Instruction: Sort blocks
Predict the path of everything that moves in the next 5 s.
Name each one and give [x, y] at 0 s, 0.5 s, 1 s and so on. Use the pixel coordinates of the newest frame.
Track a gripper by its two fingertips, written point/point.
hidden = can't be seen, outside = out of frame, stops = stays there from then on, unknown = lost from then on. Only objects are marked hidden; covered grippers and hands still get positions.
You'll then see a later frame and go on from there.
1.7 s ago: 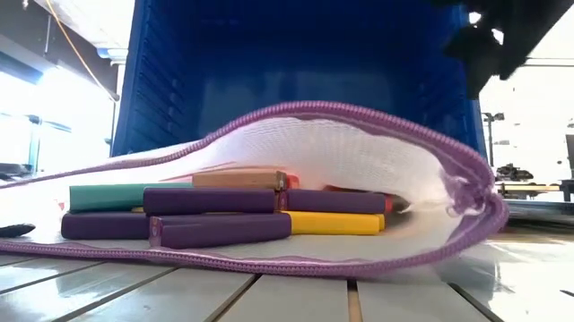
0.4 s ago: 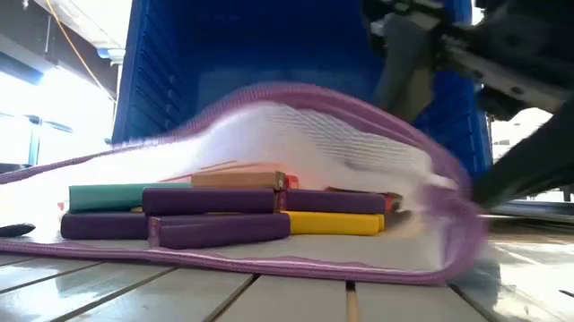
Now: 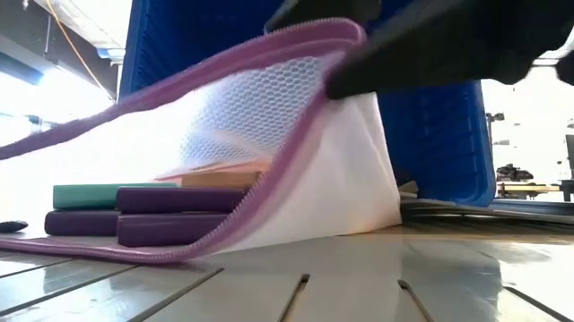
mesh pouch with purple zipper: [208, 159] [215, 186] [193, 142] [191, 115] [191, 94] [182, 92] [175, 89] [177, 91] [170, 113] [169, 119] [169, 110]
robot's left gripper: outside [232, 7]/[231, 0] outside outside [94, 4]/outside [103, 43]/[98, 25] [92, 91]/[86, 74] [64, 46]/[64, 45] [56, 36]/[56, 36] [9, 56]/outside [55, 69]/outside
robot's right gripper: [314, 130]/[270, 82] [389, 236]/[334, 187] [301, 194]/[300, 191] outside outside outside outside outside [199, 10]/[199, 10] [212, 40]/[212, 40] [220, 29]/[220, 29]

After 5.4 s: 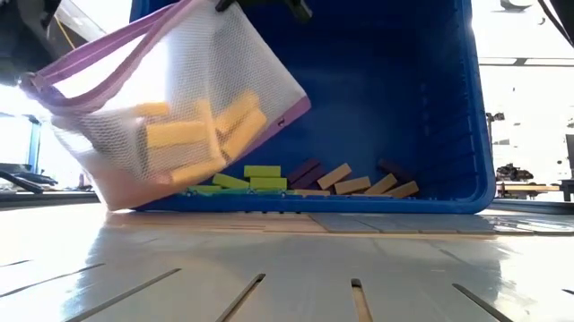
mesh pouch with purple zipper: [169, 107] [173, 107] [177, 107] [169, 110] [144, 115] [118, 121] [103, 121] [99, 123] [101, 125] stops
robot's left gripper: [67, 69]/[19, 72] [68, 85]/[21, 94] [96, 89]/[68, 100] [95, 92]/[95, 92] [78, 30]/[78, 30] [53, 42]/[53, 42] [24, 52]/[24, 52] outside [22, 36]/[22, 36] [39, 39]/[39, 39] [40, 37]/[40, 37]
robot's right gripper: [222, 26]/[222, 26] [223, 28]/[223, 28] [220, 26]/[220, 26] [217, 22]/[217, 22] [234, 26]/[235, 26] [256, 9]/[273, 33] [250, 86]/[271, 96] [270, 185]/[287, 188] [260, 213]/[274, 213] [262, 215]/[267, 216] [267, 179]/[267, 179]

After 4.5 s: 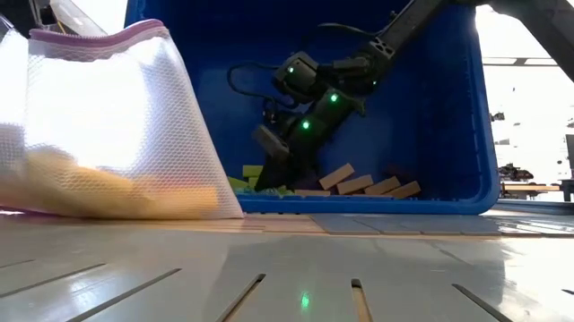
teal block: [265, 192] [262, 191] [260, 191] [260, 192] [254, 168] [235, 85] hidden hidden hidden hidden hidden
robot's left gripper: [39, 39]/[39, 39] [41, 37]/[41, 37] [40, 37]/[40, 37] [39, 37]/[39, 37] [35, 37]/[35, 37] [42, 40]/[42, 40] [59, 43]/[59, 43] stops
robot's right gripper: [262, 215]/[267, 216] [267, 181]/[267, 181] [246, 182]/[265, 183] [243, 222]/[269, 224] [249, 210]/[258, 212] [233, 97]/[242, 104] outside outside outside/[150, 5] outside outside/[125, 1]

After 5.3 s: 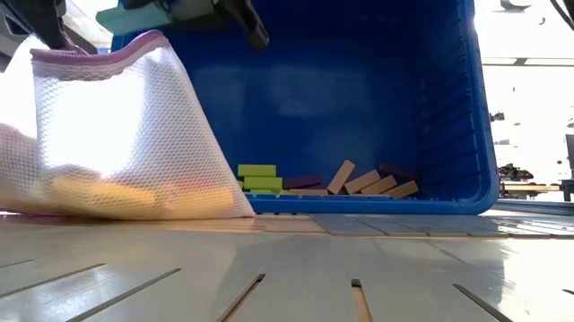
mesh pouch with purple zipper: [111, 131] [110, 131] [122, 125] stops
teal block: [133, 17] [131, 10] [150, 37] [127, 106] [116, 125] [109, 136] stops
robot's left gripper: [62, 47]/[62, 47] [66, 43]/[66, 43] [60, 17]/[60, 17] [41, 8]/[41, 8] [42, 10]/[42, 10] [41, 9]/[41, 9] [39, 8]/[39, 8] [39, 8]/[39, 8] [33, 6]/[33, 6] [36, 7]/[36, 7] [43, 9]/[43, 9]
robot's right gripper: [134, 24]/[148, 38] [132, 22]/[143, 35] [135, 47]/[147, 59] [145, 73]/[157, 84] outside/[177, 28] [217, 37]/[246, 52] [231, 41]/[262, 62] [292, 33]/[316, 59] [304, 103]/[328, 123] [303, 126]/[324, 141] [268, 174]/[290, 184]

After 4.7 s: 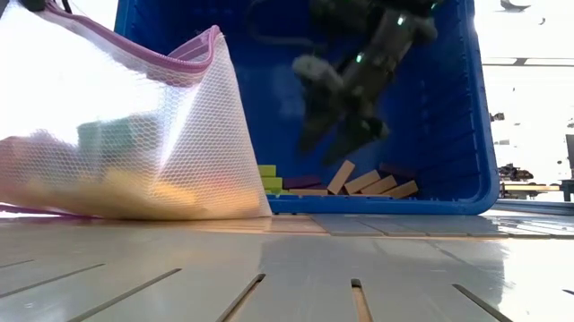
teal block: [107, 137] [109, 137] [111, 137] [114, 137] [115, 137] [119, 137] [134, 133] [134, 133] [131, 133] [114, 131] [102, 130]
teal block: hidden hidden hidden hidden hidden [178, 31] [157, 123] [157, 125] [154, 125] [148, 124] [180, 152]
robot's left gripper: [39, 8]/[39, 8] [42, 9]/[42, 9] [52, 12]/[52, 12] [63, 15]/[63, 15] [70, 19]/[70, 19] [74, 20]/[74, 20] [71, 2]/[71, 2] outside outside outside outside
robot's right gripper: [298, 160]/[318, 172] [240, 176]/[260, 181] [202, 196]/[225, 198] [226, 218]/[234, 218] [217, 119]/[224, 121] [180, 29]/[190, 39] [163, 81]/[186, 94] outside/[244, 13] [264, 105]/[286, 113] [269, 182]/[295, 186] [279, 196]/[305, 200]

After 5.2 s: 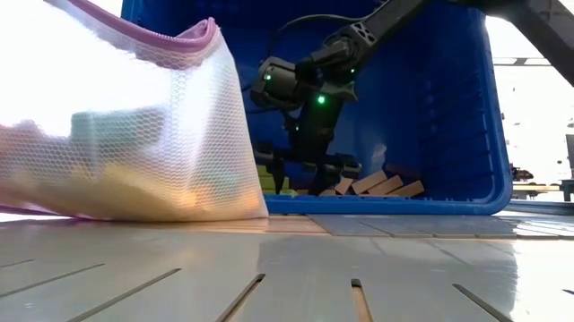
mesh pouch with purple zipper: [119, 114] [112, 113] [110, 112] [114, 113] [126, 114] [128, 115] [130, 117] [132, 119] [119, 119] [116, 119] [113, 119]
blue plastic bin: [307, 89] [306, 89] [300, 88] [300, 88] [303, 88] [303, 88] [303, 88] [303, 88] [298, 88] stops
teal block: [100, 130] [91, 127] [88, 125] [95, 125] [115, 130] [117, 132] [119, 134] [121, 136] hidden hidden hidden
teal block: [217, 181] [211, 181] [206, 182] [207, 182] [222, 182] [222, 182] [222, 182] [222, 182] [204, 183] [200, 183] [198, 183]
lime green block: [284, 193] [305, 193] [259, 106] hidden [136, 107] [134, 108] [132, 109] [130, 109] hidden hidden hidden
tan wooden block: [348, 177] [348, 177] [340, 177] [340, 177] [344, 177] [344, 177] [344, 177] [344, 177] [349, 185] [359, 195] [373, 208]
robot's left gripper: outside outside outside outside outside [69, 5]/[69, 5] [66, 3]/[66, 3] [65, 12]/[65, 12] [49, 29]/[49, 29] [56, 32]/[56, 32] [54, 33]/[54, 33]
robot's right gripper: [278, 208]/[305, 212] [294, 221]/[303, 221] [244, 138]/[252, 141] outside [139, 72]/[167, 95] [233, 43]/[257, 60] [336, 156]/[357, 147] [345, 181]/[368, 173] [333, 194]/[357, 188] [345, 159]/[369, 155] [355, 206]/[379, 198]

